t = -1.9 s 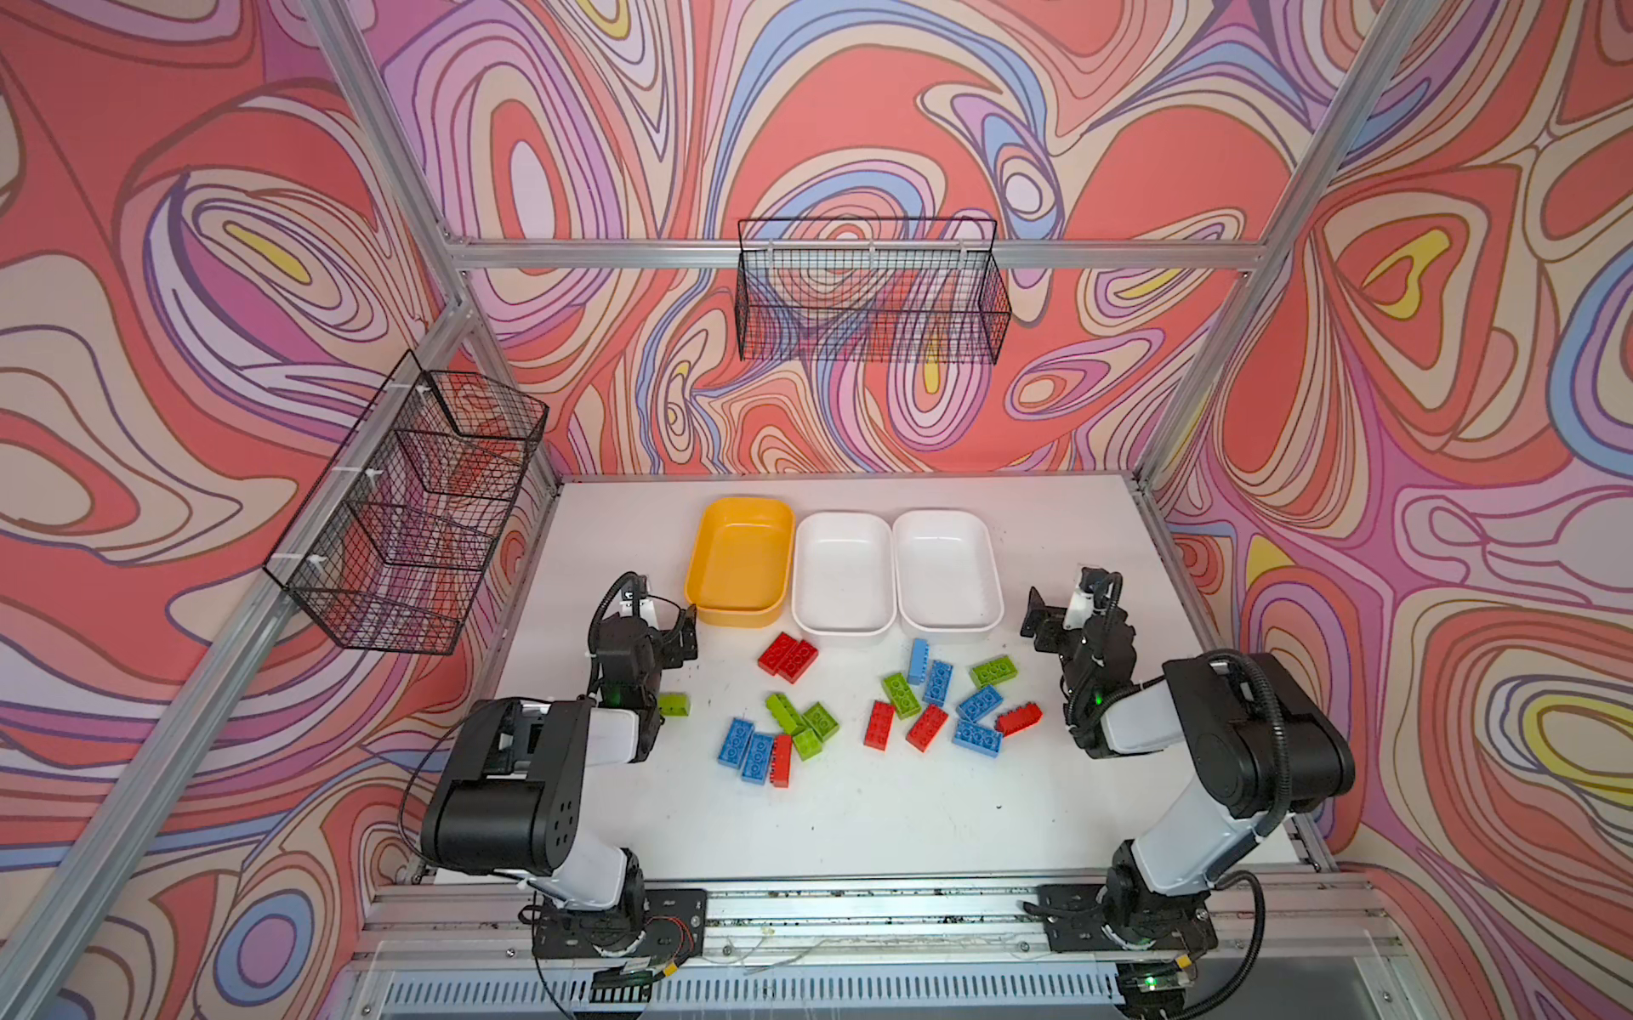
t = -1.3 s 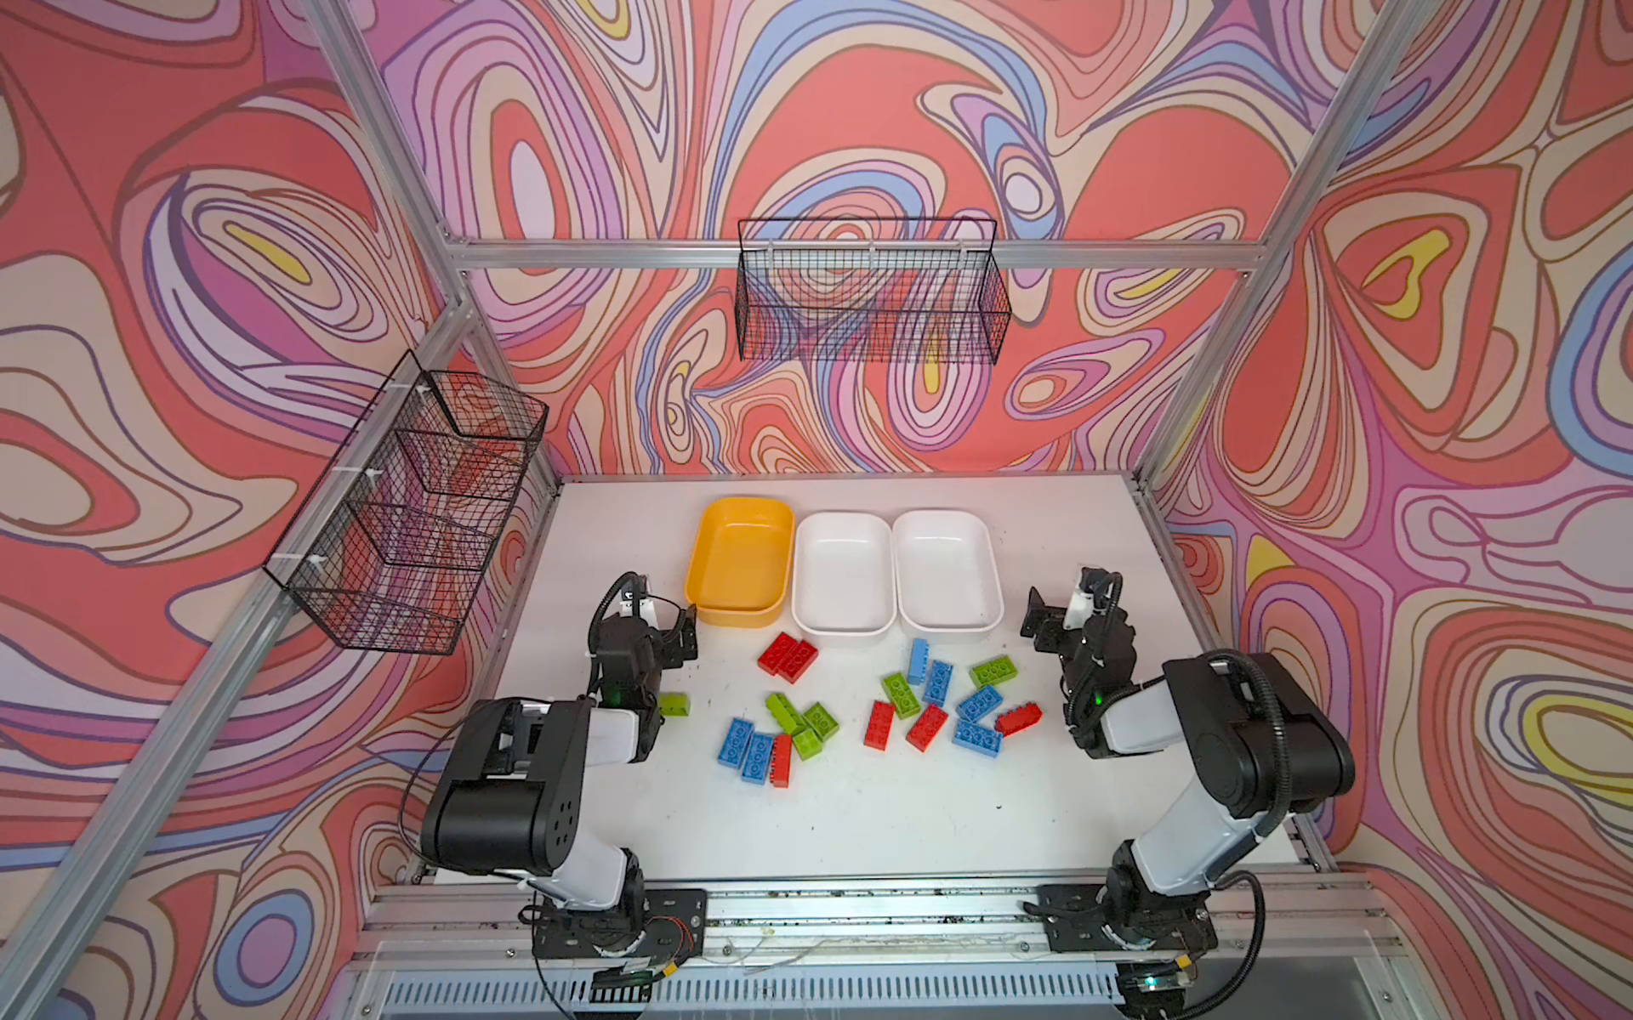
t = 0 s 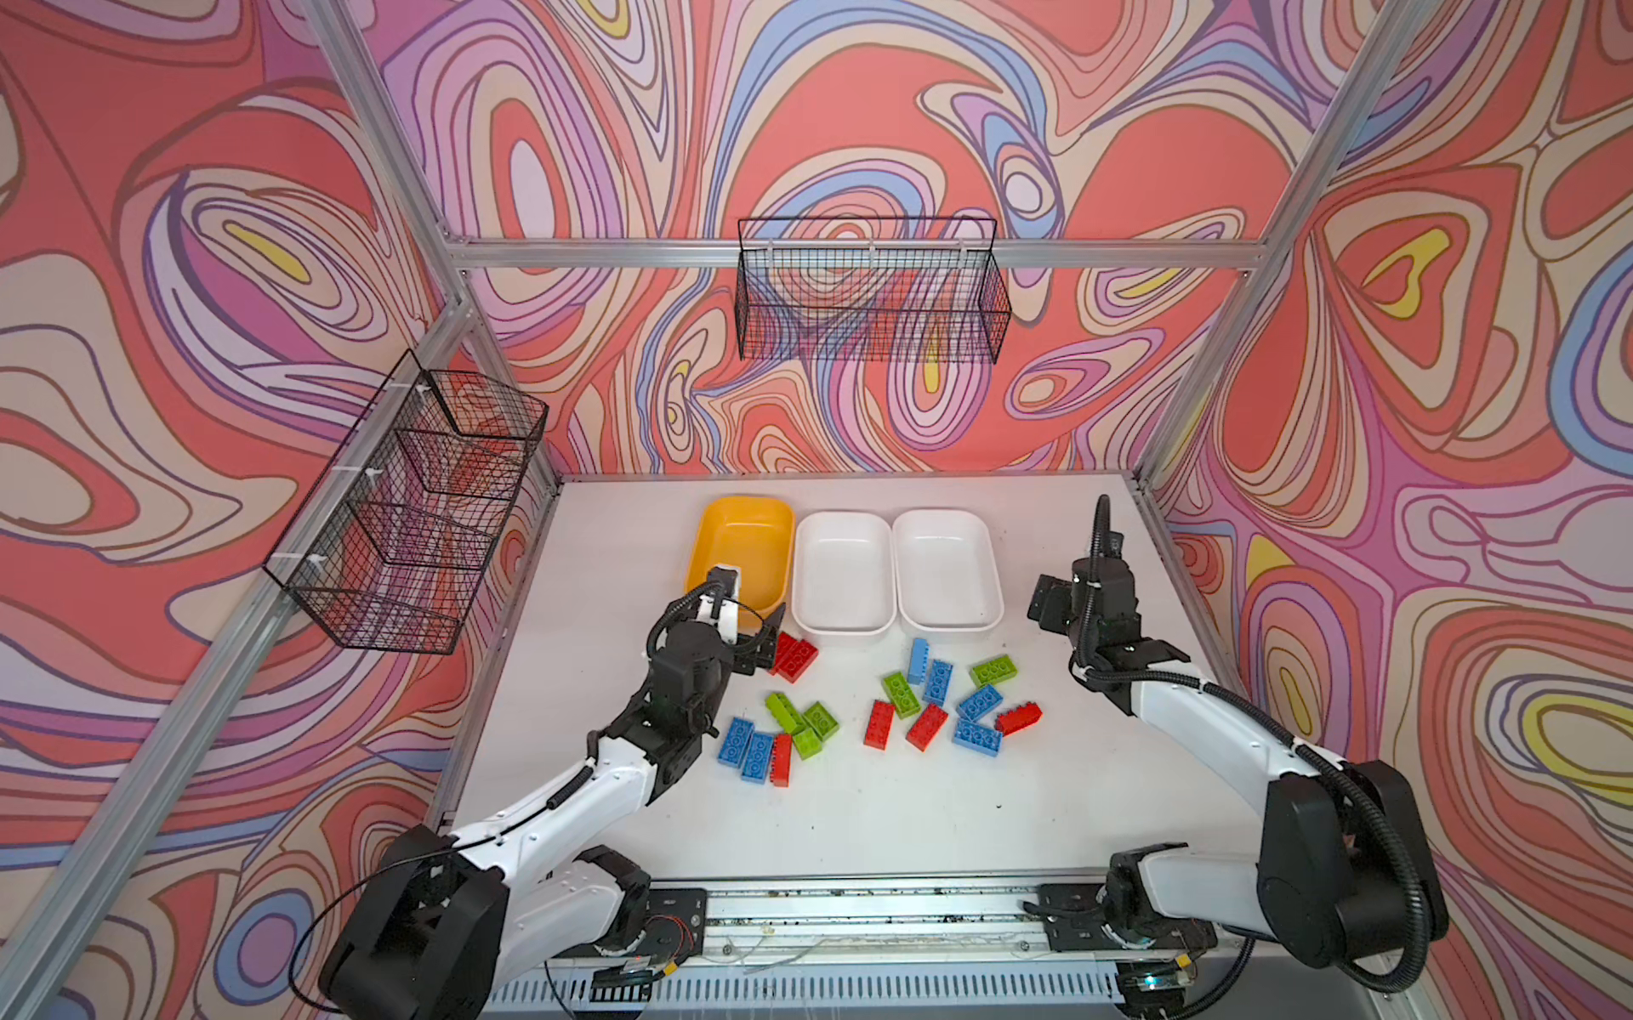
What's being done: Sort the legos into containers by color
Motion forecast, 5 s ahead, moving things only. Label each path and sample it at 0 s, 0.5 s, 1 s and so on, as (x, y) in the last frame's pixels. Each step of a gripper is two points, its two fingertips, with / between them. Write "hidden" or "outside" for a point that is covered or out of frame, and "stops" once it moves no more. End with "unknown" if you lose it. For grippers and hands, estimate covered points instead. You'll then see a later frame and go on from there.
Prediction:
green lego brick: (993, 671) (993, 671) hidden hidden hidden hidden hidden (936, 571) stops
robot's left gripper: (705, 592)/(771, 606) (775, 652)/(838, 682) (766, 674)/(828, 703) (765, 676)/(826, 706) (762, 677)/(823, 708) (754, 673)/(817, 702) (754, 671)/(817, 700) (749, 664)/(813, 691) (741, 679)/(805, 703) (732, 699)/(795, 720) (723, 704)/(786, 723)
robot's right gripper: (1041, 585)/(1097, 599) (983, 653)/(1035, 655) (963, 660)/(1013, 659) (951, 677)/(997, 673) (961, 677)/(998, 674) (958, 598)/(997, 598) (925, 566)/(959, 564) (922, 552)/(965, 551) (944, 640)/(988, 640) (901, 676)/(938, 672) (883, 691)/(914, 686)

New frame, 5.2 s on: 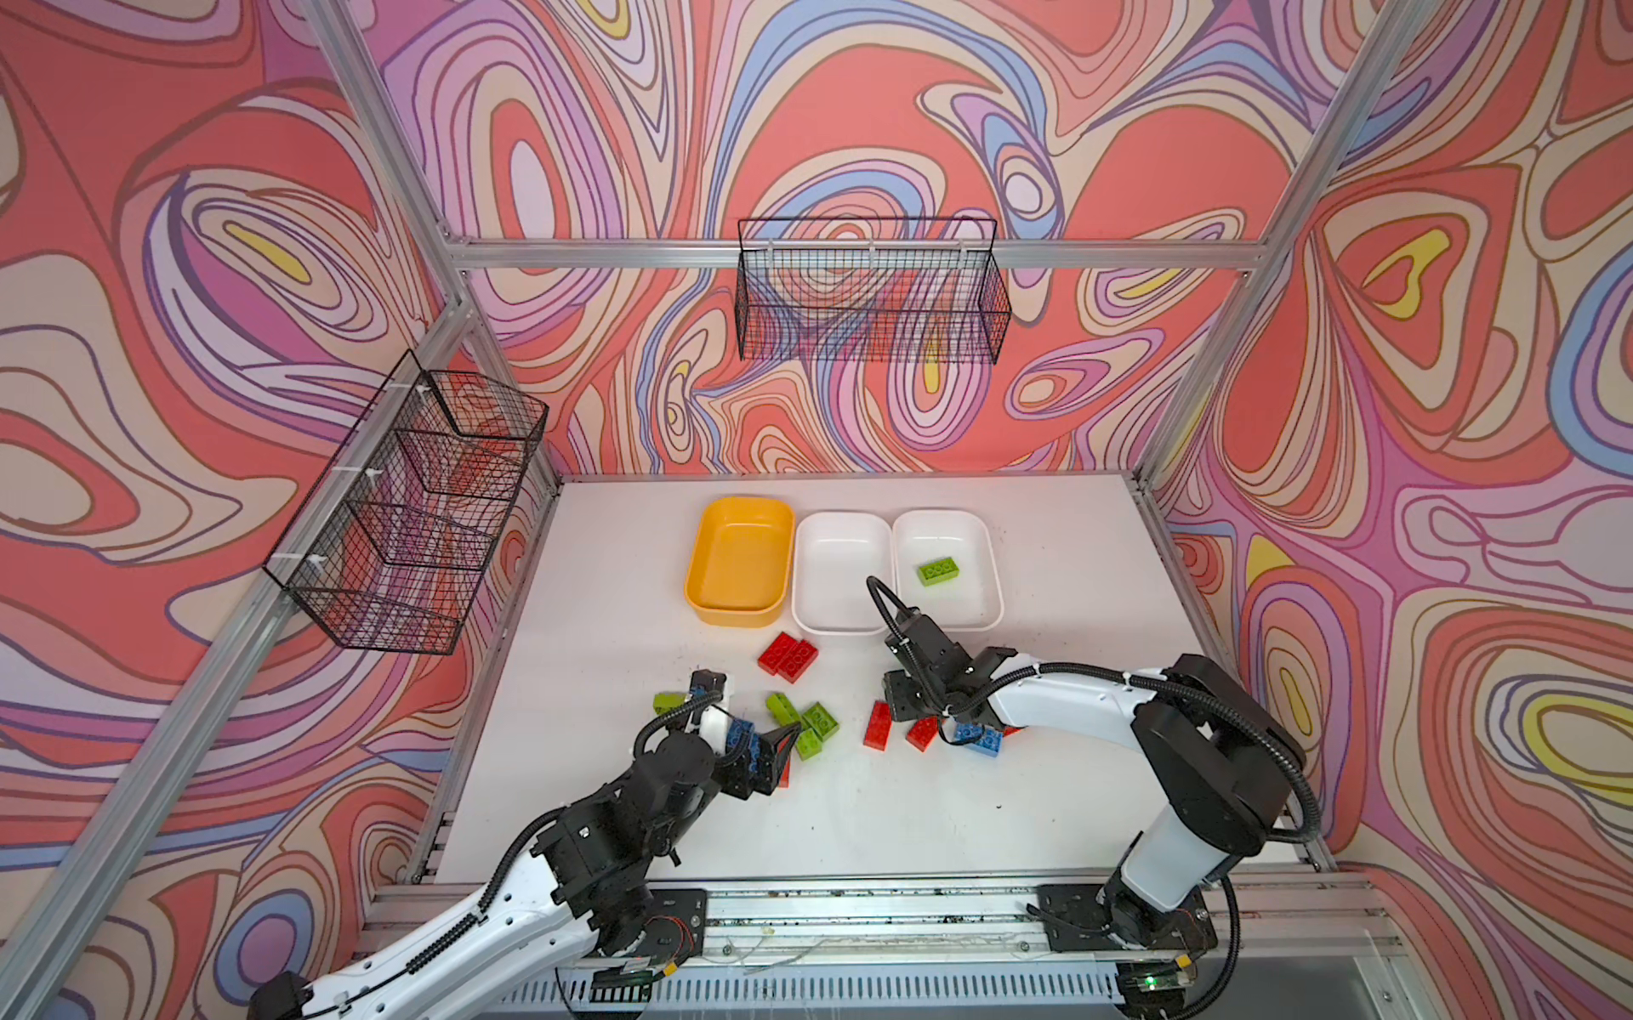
blue lego brick: hidden hidden hidden (919, 660) (919, 660) hidden hidden hidden hidden hidden (845, 574)
robot's left gripper: (723, 707)/(786, 726) (722, 708)/(785, 727) (728, 707)/(792, 727) (770, 676)/(833, 700) (786, 659)/(848, 685) (748, 698)/(809, 717) (741, 710)/(801, 726) (738, 715)/(799, 732) (741, 709)/(803, 729) (753, 691)/(817, 714) (767, 673)/(830, 694)
robot's right gripper: (886, 696)/(914, 691) (889, 693)/(906, 690) (890, 597)/(907, 595) (925, 576)/(941, 575) (919, 562)/(950, 561) (897, 637)/(926, 634) (901, 648)/(930, 647) (901, 659)/(923, 658) (894, 641)/(905, 641) (831, 557)/(841, 556) (820, 565)/(850, 562)

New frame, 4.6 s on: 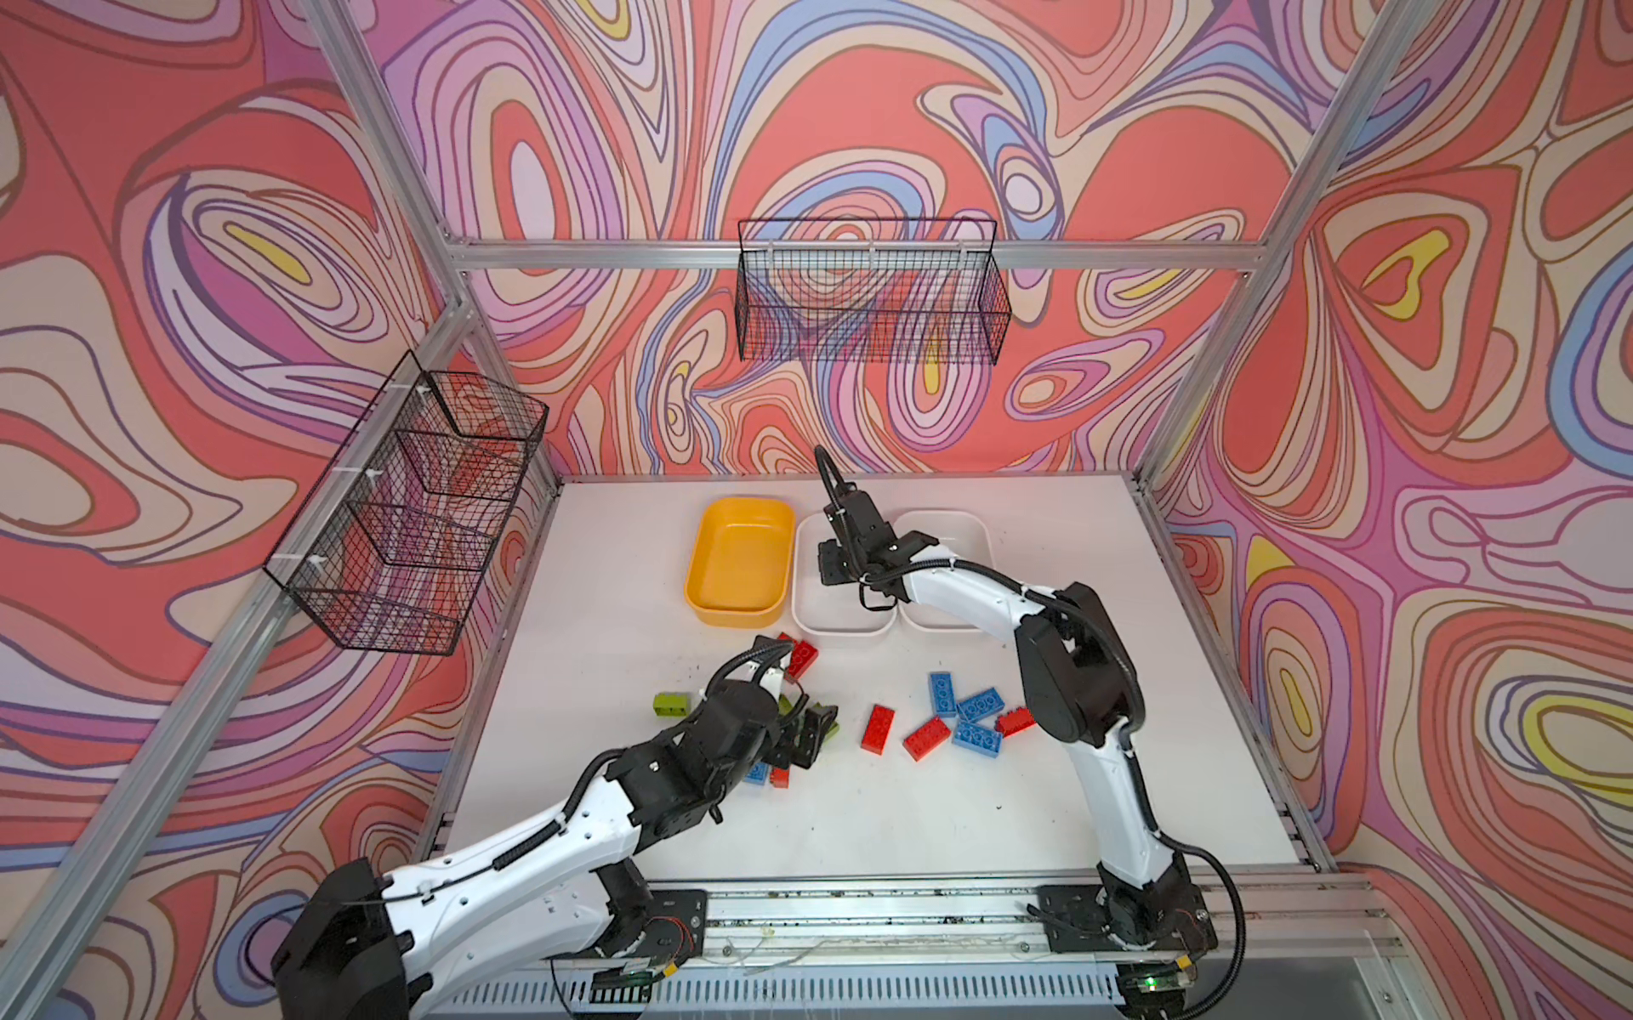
blue lego brick: (942, 694) (942, 694) (942, 694) hidden hidden hidden hidden (818, 588) stops
robot's left gripper: (759, 684)/(822, 707) (767, 672)/(830, 693) (782, 694)/(840, 719) (777, 701)/(838, 722) (770, 692)/(833, 710) (765, 692)/(829, 708) (761, 688)/(826, 704) (740, 689)/(807, 702) (757, 695)/(820, 713) (805, 718)/(863, 742) (800, 712)/(859, 736)
robot's right gripper: (829, 557)/(840, 556) (821, 563)/(851, 559) (886, 608)/(919, 605) (925, 678)/(959, 675) (924, 692)/(953, 689) (916, 673)/(933, 671) (845, 574)/(861, 571) (803, 582)/(831, 575) (862, 594)/(899, 586) (945, 681)/(992, 677) (951, 692)/(1004, 695)

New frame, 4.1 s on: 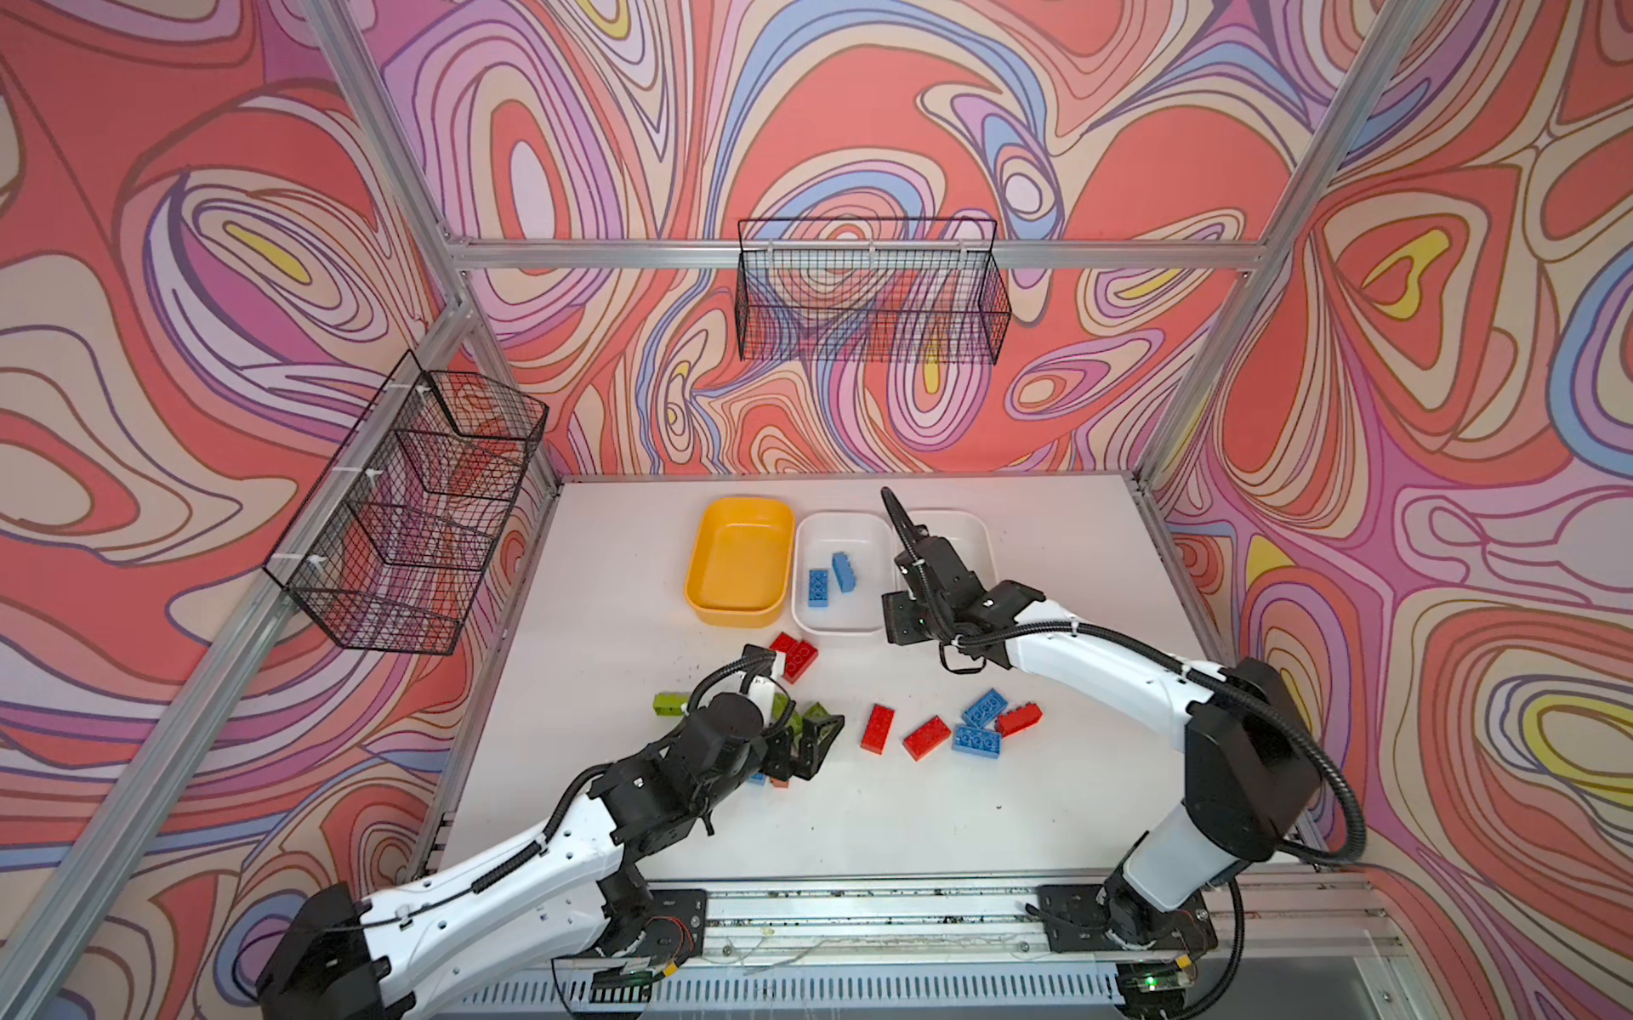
blue lego brick: (982, 709) hidden hidden hidden hidden hidden hidden hidden hidden (852, 569) (852, 569)
robot's left gripper: (770, 699)/(830, 719) (808, 719)/(865, 744) (797, 713)/(855, 737) (782, 718)/(840, 741) (775, 718)/(833, 741) (767, 716)/(826, 738) (761, 716)/(823, 739) (757, 689)/(822, 708) (746, 683)/(812, 701) (766, 705)/(829, 727) (796, 723)/(856, 749)
robot's right gripper: (885, 613)/(925, 606) (948, 682)/(995, 680) (949, 693)/(1001, 696) (949, 704)/(999, 709) (944, 707)/(991, 710) (946, 702)/(989, 704) (899, 592)/(941, 594) (828, 554)/(864, 552) (809, 563)/(855, 558) (895, 650)/(945, 642) (931, 715)/(981, 707)

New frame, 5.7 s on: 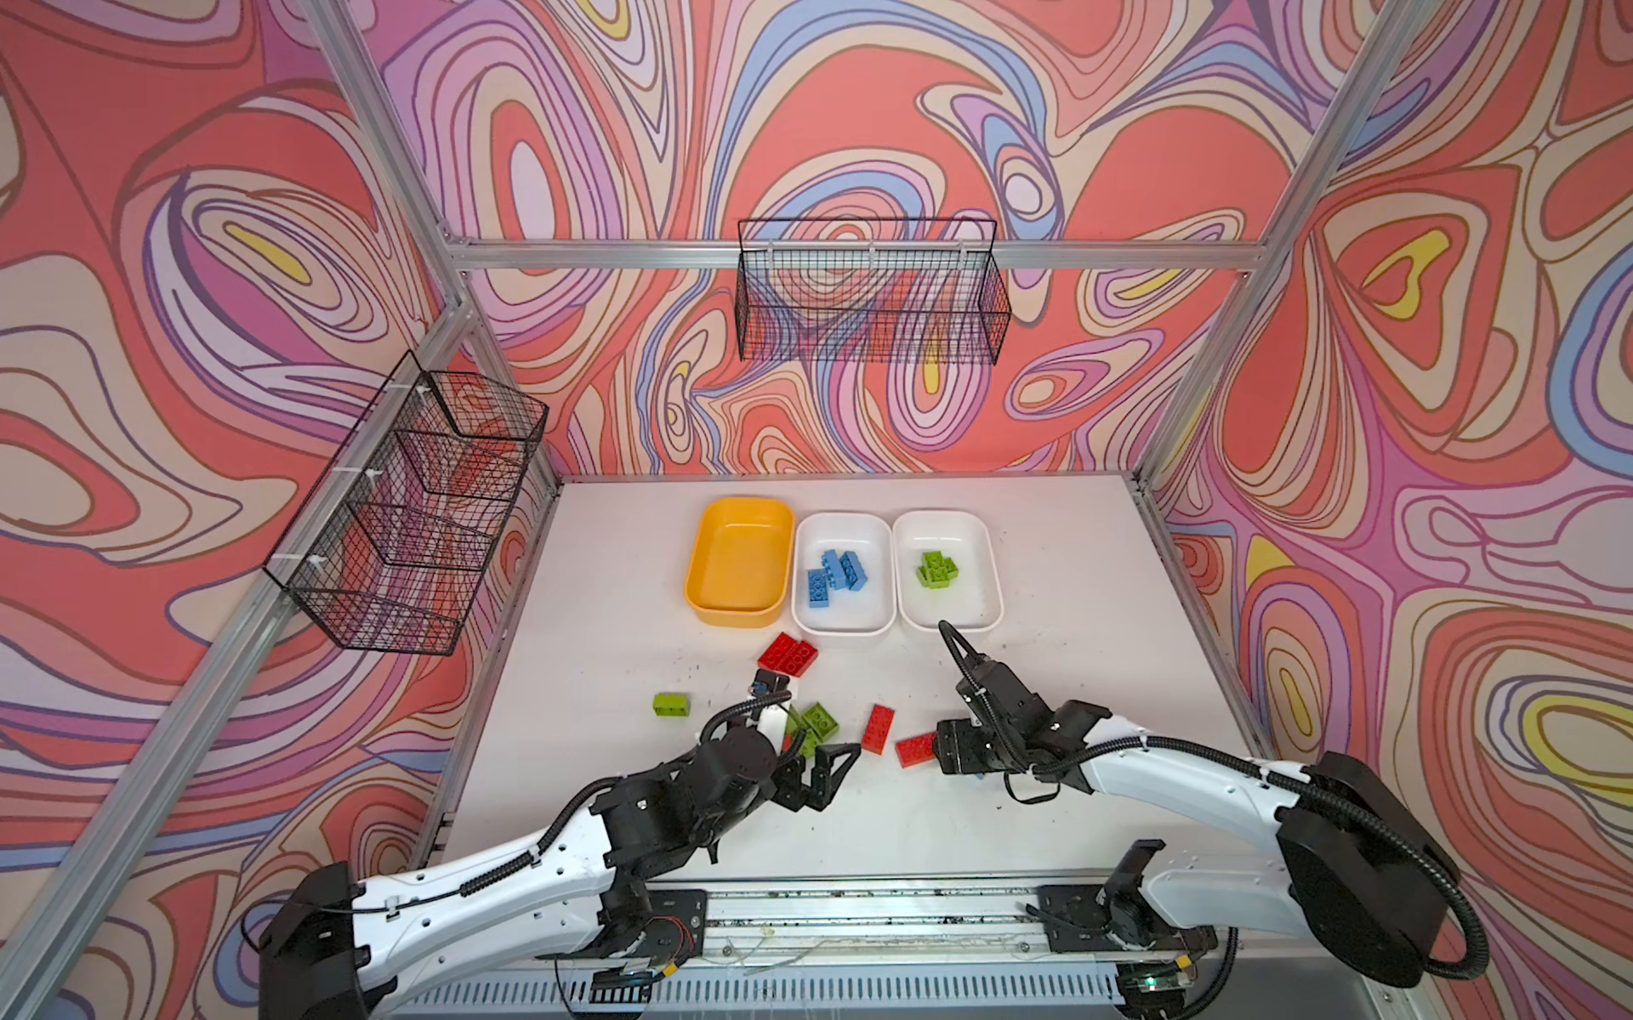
robot's left gripper: (786, 722)/(846, 747) (775, 724)/(835, 749) (765, 730)/(826, 755) (739, 725)/(806, 742) (699, 729)/(766, 726) (686, 745)/(751, 734) (695, 749)/(754, 737) (691, 740)/(751, 727) (683, 729)/(742, 714) (678, 758)/(731, 740) (682, 770)/(732, 751)
robot's right gripper: (934, 748)/(980, 744) (946, 755)/(988, 753) (955, 758)/(977, 757) (922, 681)/(940, 679) (852, 578)/(867, 575) (818, 583)/(868, 572) (867, 598)/(923, 586) (891, 607)/(949, 596) (890, 611)/(947, 601) (889, 618)/(946, 607) (896, 627)/(953, 616)

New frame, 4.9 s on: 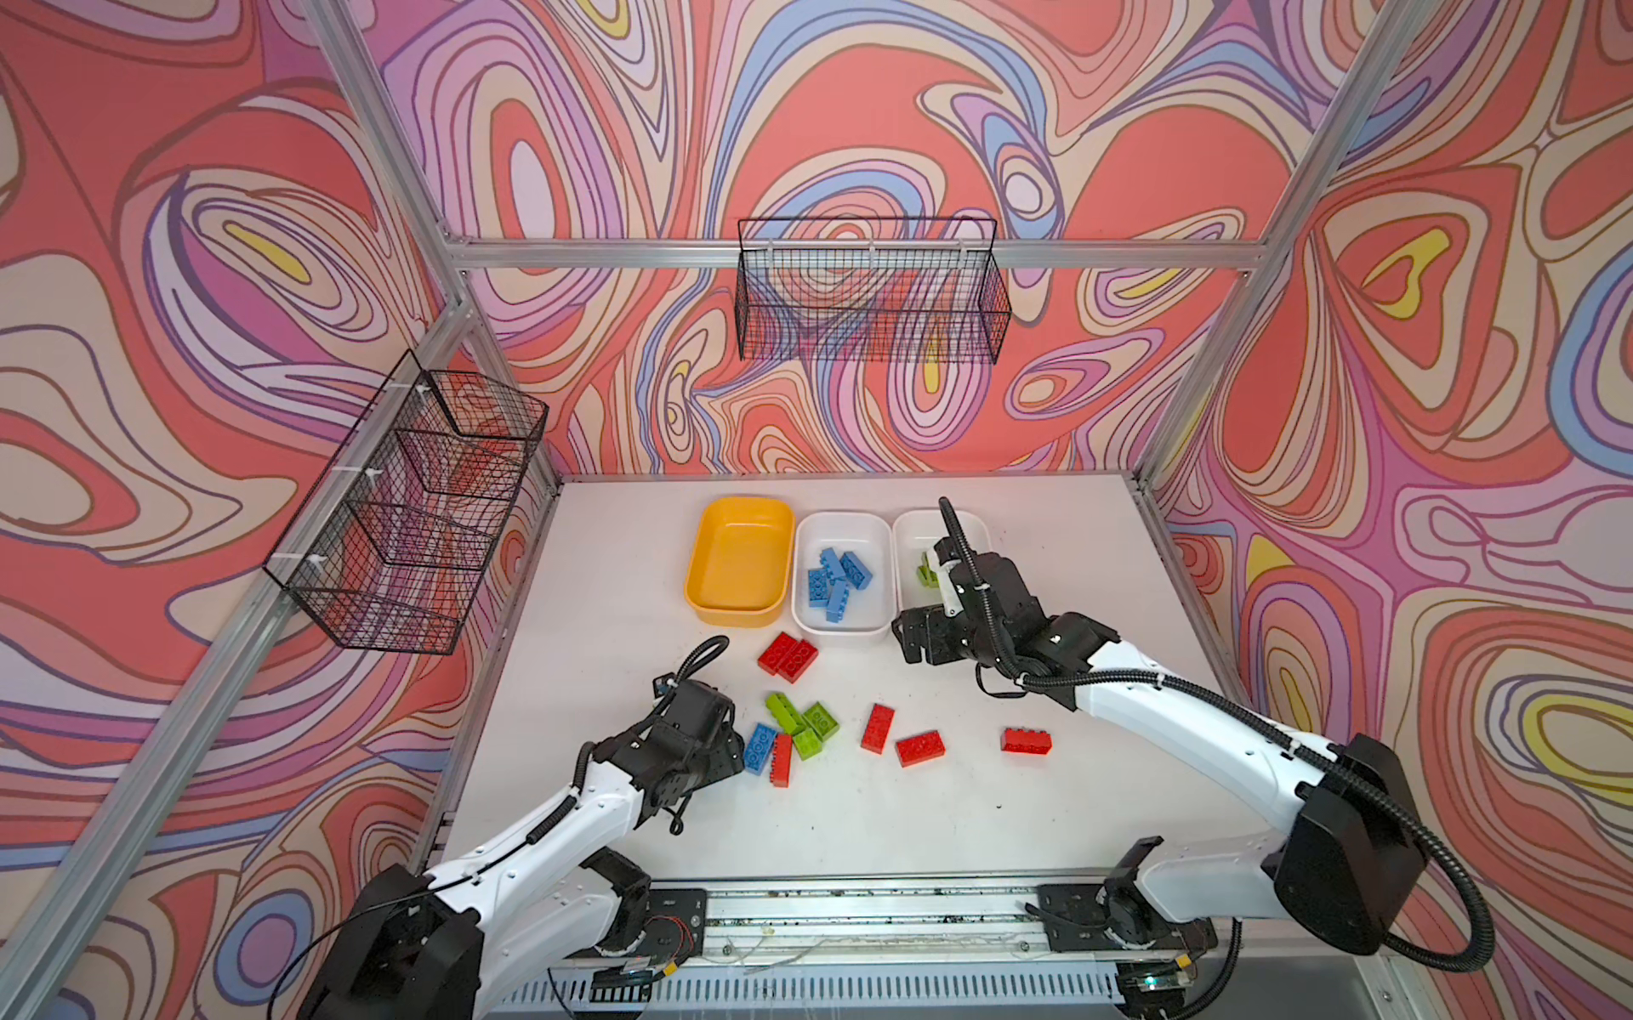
robot's left gripper: (681, 769)/(731, 750) (686, 773)/(734, 755) (689, 774)/(730, 761) (697, 760)/(733, 750) (717, 701)/(750, 694) (806, 581)/(837, 580) (816, 564)/(866, 564) (741, 631)/(799, 628) (688, 744)/(743, 736) (708, 760)/(763, 757) (728, 753)/(781, 751)
robot's right gripper: (894, 626)/(950, 615) (896, 630)/(952, 618) (880, 637)/(933, 624) (891, 640)/(942, 628) (896, 636)/(948, 625) (920, 642)/(975, 635) (928, 642)/(985, 636) (927, 643)/(982, 639) (917, 661)/(974, 654) (932, 659)/(991, 655) (944, 662)/(1004, 658)

